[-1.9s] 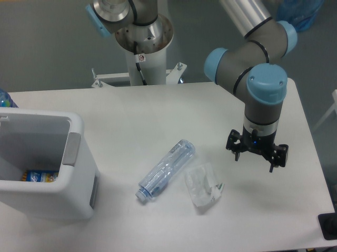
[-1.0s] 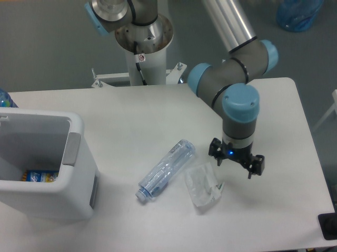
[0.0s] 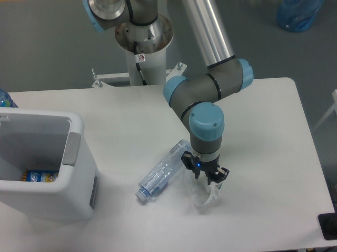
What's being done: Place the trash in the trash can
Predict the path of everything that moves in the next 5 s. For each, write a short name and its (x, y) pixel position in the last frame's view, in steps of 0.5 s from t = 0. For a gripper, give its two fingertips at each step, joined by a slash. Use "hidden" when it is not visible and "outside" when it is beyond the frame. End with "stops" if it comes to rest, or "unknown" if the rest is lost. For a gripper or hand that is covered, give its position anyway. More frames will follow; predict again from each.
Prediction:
crumpled white plastic wrapper: (203, 186) (202, 186) (203, 194) (174, 193) (110, 178) (43, 166) (51, 168) stops
gripper: (205, 180)/(205, 179) (207, 182)/(207, 182) (213, 187)/(213, 187) (189, 186)/(189, 186) (129, 164)/(129, 164) (40, 146)/(40, 146) (48, 152)/(10, 126) (137, 172)/(98, 152) (163, 175)/(132, 158) (162, 185)/(134, 170) (153, 186)/(129, 171)

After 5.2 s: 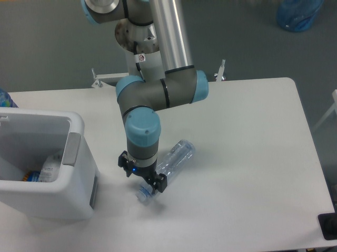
clear plastic bottle: (166, 170) (167, 171) (167, 171) (168, 180) (150, 191) (110, 200) (66, 175) (26, 154) (18, 166) (44, 169) (44, 170)
gripper: (155, 191)/(131, 176) (160, 194)/(137, 179) (150, 193)/(141, 187) (150, 198)/(141, 192) (149, 229)/(137, 224) (111, 235)/(95, 227) (57, 191)/(35, 177) outside outside (29, 159)/outside (149, 157)/(108, 138)

